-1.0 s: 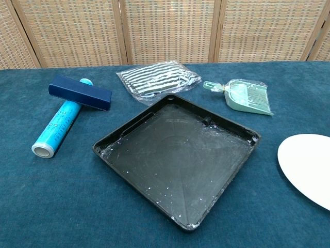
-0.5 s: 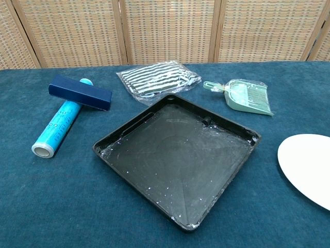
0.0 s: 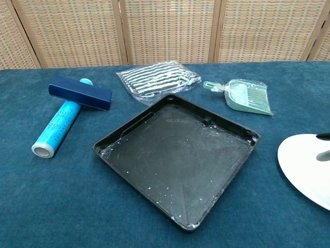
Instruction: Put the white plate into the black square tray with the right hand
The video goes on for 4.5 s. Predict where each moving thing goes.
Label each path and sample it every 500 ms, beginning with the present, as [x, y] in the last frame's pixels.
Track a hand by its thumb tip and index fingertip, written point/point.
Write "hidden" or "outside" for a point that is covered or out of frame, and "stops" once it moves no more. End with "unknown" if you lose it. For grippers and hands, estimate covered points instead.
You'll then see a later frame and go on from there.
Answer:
white round plate: [329, 174] [329, 174] [329, 157] [321, 141] [325, 125] [311, 85] [209, 57] [132, 107] [143, 130] [162, 154]
right robot hand: [329, 194]/[318, 158] [329, 194]/[306, 174] [329, 173]/[318, 162] [329, 154]/[320, 153] outside outside [230, 30]/[222, 22] [146, 80]/[137, 74] [183, 121]/[123, 76] [253, 126]/[186, 86]

